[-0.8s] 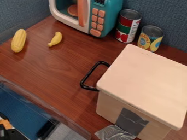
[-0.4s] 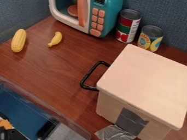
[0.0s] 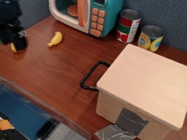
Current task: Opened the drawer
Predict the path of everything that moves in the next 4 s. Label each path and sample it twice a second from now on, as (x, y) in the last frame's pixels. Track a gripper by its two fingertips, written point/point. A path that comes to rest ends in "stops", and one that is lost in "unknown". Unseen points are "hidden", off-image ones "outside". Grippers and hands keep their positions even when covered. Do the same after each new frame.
red-fronted wooden drawer with black handle: (135, 90) (135, 90) (135, 90) (135, 90) (132, 88) (121, 83) (103, 75) (95, 72) (94, 72)
black robot gripper: (6, 44)/(20, 51) (40, 55)/(56, 62) (65, 65)/(80, 71) (72, 73)/(86, 78) (76, 76)/(87, 80) (71, 73)/(76, 75) (53, 64)/(59, 66) (44, 58)/(51, 61) (39, 41)/(51, 49)

